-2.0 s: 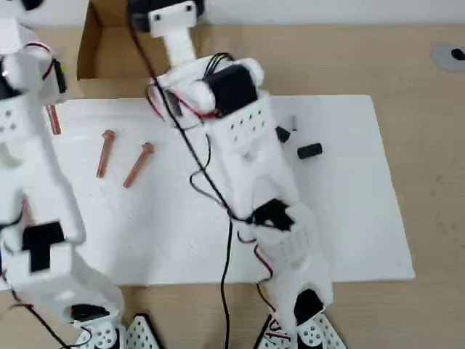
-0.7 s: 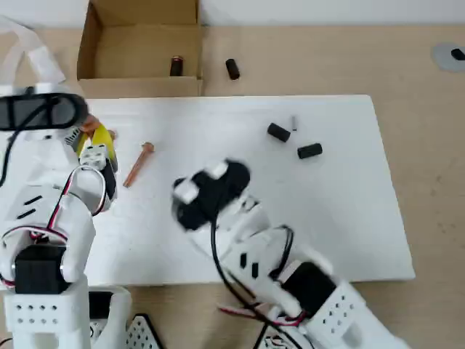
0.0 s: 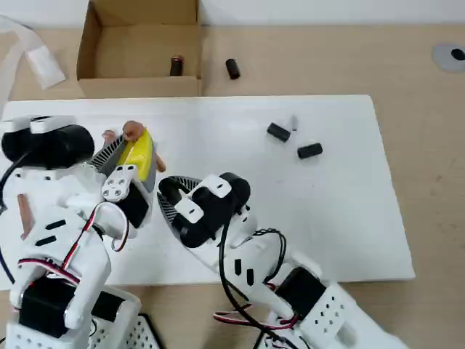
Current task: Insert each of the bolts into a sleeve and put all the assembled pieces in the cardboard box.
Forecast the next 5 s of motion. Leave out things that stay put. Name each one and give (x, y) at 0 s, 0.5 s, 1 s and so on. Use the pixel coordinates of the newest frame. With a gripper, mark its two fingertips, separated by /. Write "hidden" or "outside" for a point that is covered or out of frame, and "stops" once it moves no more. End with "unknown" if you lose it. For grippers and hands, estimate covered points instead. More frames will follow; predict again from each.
copper-coloured bolt: (145, 148) (148, 154) (150, 159) (153, 163) (156, 167) (163, 176) (183, 159) (201, 140) hidden hidden (178, 63)
left gripper: (126, 135)/(145, 129) (127, 139)/(147, 134) (129, 143)/(150, 138) (132, 147)/(153, 143) (135, 151)/(155, 148) (141, 163)/(165, 160) (129, 171)/(155, 172) (93, 170)/(117, 172) (42, 160)/(54, 159) (38, 162)/(49, 161) (43, 168)/(66, 166)
right gripper: (159, 193)/(177, 178) (159, 194)/(177, 178) (159, 194)/(177, 178) (160, 195)/(177, 179) (161, 195)/(177, 179) (166, 196)/(179, 179) (178, 170)/(193, 157) (186, 122)/(202, 113) (176, 62)/(191, 56) (176, 59)/(190, 54) (177, 65)/(207, 52)

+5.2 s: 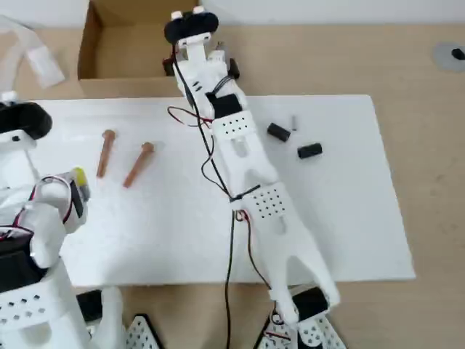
copper-coloured bolt: (105, 153) (105, 153) (105, 153) (105, 153) (105, 153) (105, 153) (112, 155) (115, 156) (111, 156) (84, 151) (47, 151)
left gripper: (46, 172)/(78, 169) (56, 173)/(81, 173) (73, 149)/(94, 149) (92, 148)/(111, 150) (99, 144)/(117, 146) (100, 132)/(118, 132) (108, 132)/(125, 133) (115, 131)/(128, 132) (108, 133)/(119, 133) (77, 131)/(89, 130) (37, 135)/(50, 131)
right gripper: (177, 65)/(218, 47) (203, 47)/(240, 33) (218, 42)/(254, 31) (218, 42)/(254, 31) (217, 45)/(253, 33) (215, 51)/(251, 39) (214, 52)/(251, 41) (214, 52)/(251, 41) (216, 67)/(251, 56) (240, 107)/(270, 95) (263, 139)/(290, 122)

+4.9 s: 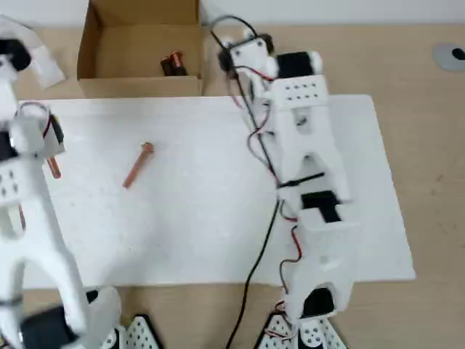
copper-coloured bolt: (48, 149) (45, 158) (41, 158) (41, 158) (41, 158) (41, 158) (41, 157) (38, 144) (94, 119) (108, 119) (139, 143)
black sleeve: hidden hidden hidden hidden hidden hidden hidden (174, 127) (190, 168) (186, 178) (185, 179)
left gripper: (39, 131)/(50, 128) (33, 149)/(48, 142) (28, 150)/(44, 141) (28, 150)/(44, 141) (28, 150)/(44, 141) (28, 150)/(44, 141) (27, 149)/(43, 140) (21, 135)/(37, 126) (81, 109)/(97, 102) (93, 107)/(112, 100) (121, 129)/(141, 124)
right gripper: (262, 138)/(289, 122) (265, 143)/(294, 124) (264, 142)/(291, 125) (267, 143)/(294, 127) (276, 141)/(290, 128) (275, 139)/(286, 127) (211, 121)/(223, 108) (169, 136)/(186, 121) (181, 176)/(198, 163) (179, 187)/(195, 174) (177, 188)/(194, 174)

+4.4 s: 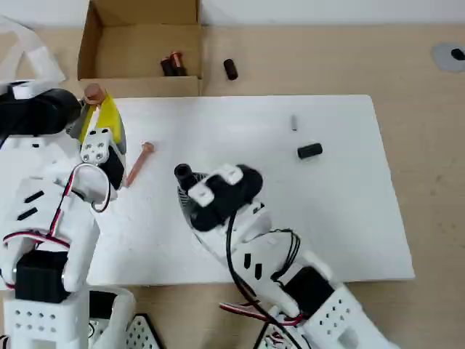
copper-coloured bolt: (102, 114) (133, 138) (163, 161) (174, 156) (177, 156) (180, 171) (205, 135) hidden hidden hidden (188, 63)
left gripper: (88, 103)/(106, 95) (115, 124)/(135, 120) (142, 146)/(163, 144) (155, 140)/(175, 139) (160, 139)/(178, 139) (151, 156)/(180, 156) (95, 147)/(115, 147) (58, 143)/(71, 143) (41, 148)/(52, 147) (23, 153)/(33, 151) (30, 153)/(53, 143)
right gripper: (179, 187)/(195, 174) (178, 188)/(194, 174) (177, 188)/(193, 174) (178, 189)/(194, 174) (179, 190)/(194, 174) (179, 191)/(195, 176) (194, 146)/(211, 135) (198, 110)/(215, 102) (193, 88)/(208, 82) (187, 66)/(201, 61) (184, 67)/(216, 51)

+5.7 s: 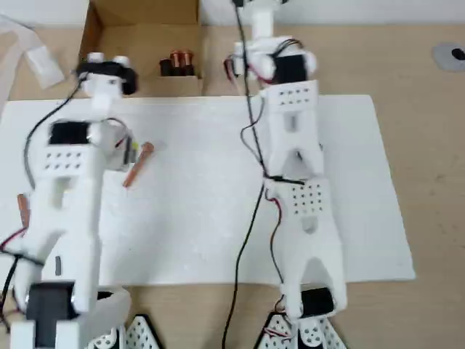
copper-coloured bolt: (139, 164) (139, 164) (139, 164) (138, 162) (117, 163) (101, 146) (86, 129) (76, 135) (67, 147) (58, 159) (56, 161)
left gripper: (113, 143)/(135, 146) (131, 144)/(150, 149) (140, 136)/(158, 140) (145, 137)/(158, 141) (120, 136)/(132, 139) (99, 120)/(112, 119) (79, 105)/(93, 100) (66, 116)/(80, 110) (54, 134)/(70, 127) (42, 152)/(59, 143) (40, 156)/(57, 147)
right gripper: (251, 71)/(286, 60) (296, 74)/(329, 69) (305, 74)/(338, 71) (305, 74)/(338, 71) (305, 74)/(338, 71) (284, 106)/(319, 97) (262, 137)/(301, 123) (272, 148)/(303, 130) (290, 154)/(309, 132) (308, 160)/(316, 133) (309, 157)/(314, 134)

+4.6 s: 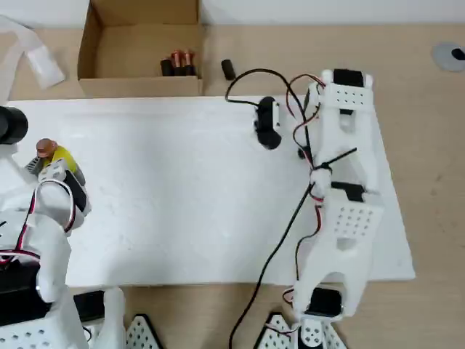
copper-coloured bolt: (56, 161) (56, 161) (56, 161) (56, 161) (68, 157) (86, 136) (106, 117) (154, 125) (161, 135) (168, 140) (166, 146)
black sleeve: (310, 151) (308, 146) (308, 151) hidden hidden hidden hidden (183, 171) stops
left gripper: (40, 156)/(57, 147) (40, 156)/(57, 147) (40, 156)/(57, 147) (40, 156)/(58, 147) (52, 151)/(70, 142) (66, 130)/(84, 121) (82, 111)/(100, 102) (132, 116)/(150, 107) (138, 123)/(157, 115) (145, 127)/(164, 119) (143, 133)/(163, 126)
right gripper: (312, 161)/(318, 134) (308, 156)/(313, 134) (309, 159)/(310, 143) (308, 152)/(310, 138) (292, 140)/(299, 127) (249, 142)/(262, 129) (205, 164)/(220, 150) (175, 179)/(193, 161) stops

